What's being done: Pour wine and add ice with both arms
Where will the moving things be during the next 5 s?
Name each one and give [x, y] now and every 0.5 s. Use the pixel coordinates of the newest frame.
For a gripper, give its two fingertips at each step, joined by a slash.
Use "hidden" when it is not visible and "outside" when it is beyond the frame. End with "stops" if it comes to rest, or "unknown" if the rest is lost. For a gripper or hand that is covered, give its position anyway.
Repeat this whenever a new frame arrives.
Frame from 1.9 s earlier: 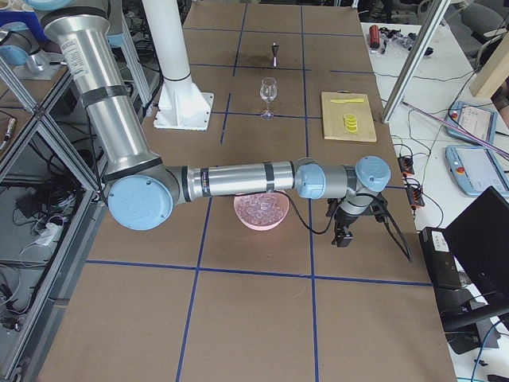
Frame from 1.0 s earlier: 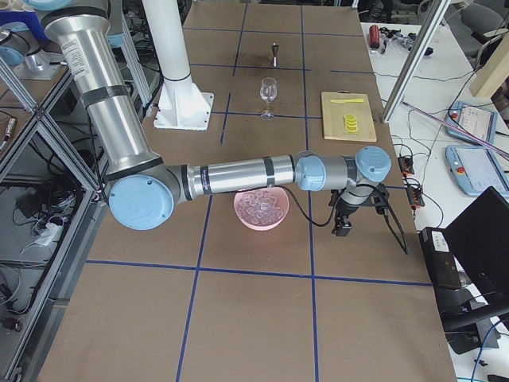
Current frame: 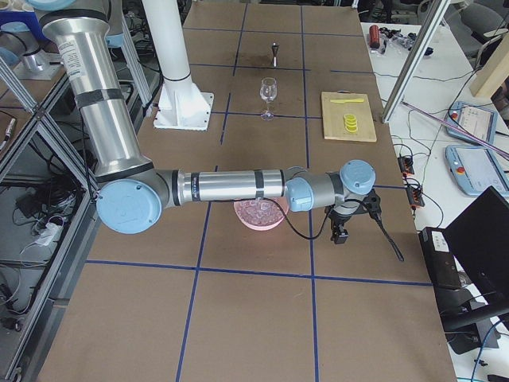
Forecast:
robot's left gripper: outside outside/[296, 1] [292, 12]/[284, 17] [279, 24]/[270, 28] [270, 31]/[261, 35] [264, 41]/[258, 45] [263, 47]/[259, 52] [266, 46]/[262, 52] [268, 47]/[264, 54] [268, 51]/[264, 59] [270, 53]/[266, 60]
robot's right gripper: [327, 213]/[333, 238] [325, 213]/[331, 239] [325, 210]/[331, 235] [321, 211]/[327, 236] [318, 207]/[324, 232] stops

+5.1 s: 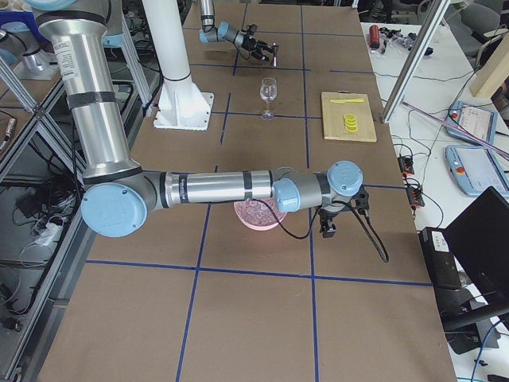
steel jigger: [275, 54] [275, 54] [275, 54] [277, 51] [280, 48] [282, 45] [284, 45] [285, 45] [284, 49] [283, 53] [279, 56]
robot's left gripper: [271, 52]/[267, 60] [274, 51]/[271, 59] [276, 53]/[274, 59] [278, 53]/[276, 59] [280, 57]/[279, 58] [288, 49]/[287, 51] [292, 46]/[291, 48] [291, 52]/[289, 54] [289, 57]/[287, 59] [288, 59]/[286, 61] [286, 65]/[283, 67]

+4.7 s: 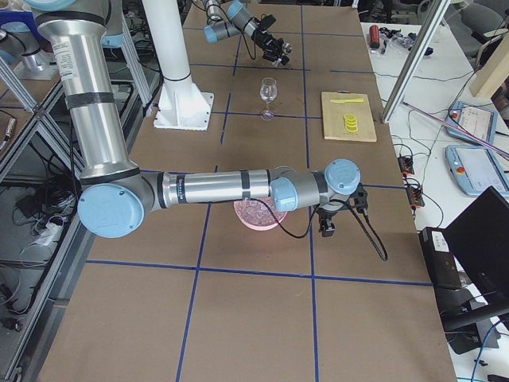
steel jigger: [282, 54] [277, 57] [272, 59] [268, 61] [267, 61] [266, 61] [266, 61] [266, 62] [266, 62] [268, 60] [270, 56]
robot's left gripper: [287, 62]/[285, 64] [283, 67]/[281, 69] [275, 72]/[272, 75] [272, 71]/[269, 74] [270, 72]/[267, 74] [270, 72]/[267, 74] [270, 71]/[267, 73] [270, 70]/[267, 72] [270, 69]/[267, 71] [271, 68]/[268, 70] [275, 63]/[272, 66]

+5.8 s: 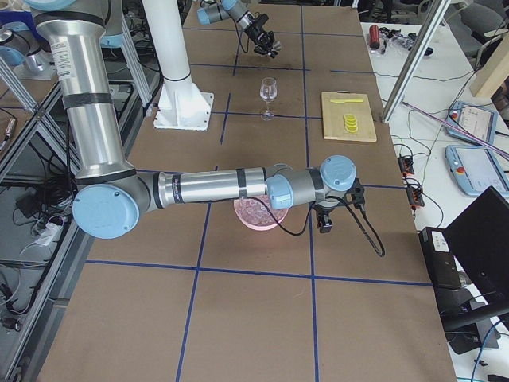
steel jigger: [274, 49] [275, 44] [275, 39] [276, 34] [276, 36] [276, 39] [276, 42] [274, 44] [273, 47] stops
robot's left gripper: [276, 56]/[274, 58] [276, 44]/[274, 46] [278, 37]/[277, 39] [280, 37]/[279, 38] [281, 40]/[280, 41] [280, 41]/[279, 43] [279, 41]/[278, 44] [279, 42]/[278, 45] [277, 45]/[276, 48] [275, 48]/[274, 51] [274, 48]/[272, 53]

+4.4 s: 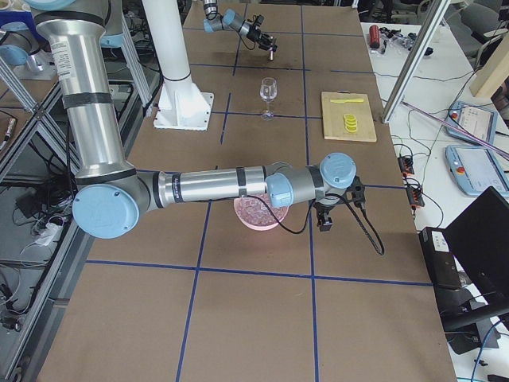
clear ice cube: [262, 209] [262, 209] [262, 209] [262, 209] [262, 209] [262, 209] [262, 209] [262, 209] [262, 209] [262, 209] [267, 194]
robot's left gripper: [275, 48]/[274, 51] [274, 49]/[273, 52] [272, 46]/[269, 54] [267, 43]/[262, 51] [263, 38]/[256, 45] [267, 27]/[261, 34] [275, 18]/[270, 22] [279, 13]/[275, 16] stops
robot's right gripper: [314, 198]/[320, 224] [314, 198]/[319, 224] [314, 199]/[319, 224] [313, 199]/[319, 224] [312, 194]/[317, 220] [304, 188]/[307, 214] [285, 188]/[284, 212] [272, 187]/[270, 208] [267, 191]/[265, 209] [264, 201]/[264, 207] [267, 191]/[266, 197]

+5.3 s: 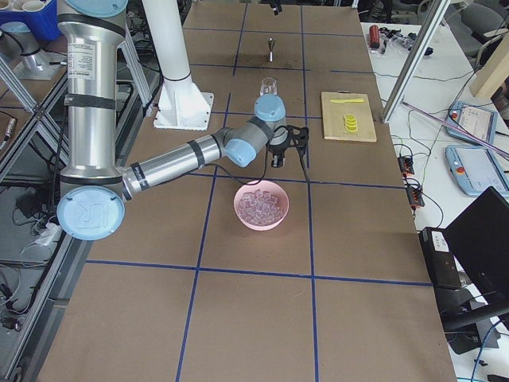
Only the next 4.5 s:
clear ice cube: [277, 166] [273, 121] [270, 79] [266, 78] [266, 81] [266, 84] [268, 93] stops
robot's left gripper: [279, 12]/[276, 15] [279, 12]/[276, 15] [279, 12]/[276, 15] [279, 12]/[275, 15] [279, 12]/[275, 15] [279, 12]/[275, 15] [279, 12]/[275, 15] [281, 11]/[277, 15] [292, 0]/[288, 7] outside
robot's right gripper: [281, 157]/[280, 163] [288, 93]/[285, 99] [273, 66]/[270, 71] [268, 67]/[265, 72] [268, 73]/[265, 77] [269, 72]/[264, 80] [279, 78]/[272, 88] [299, 110]/[291, 128] [319, 158]/[317, 180] [326, 204]/[330, 230]

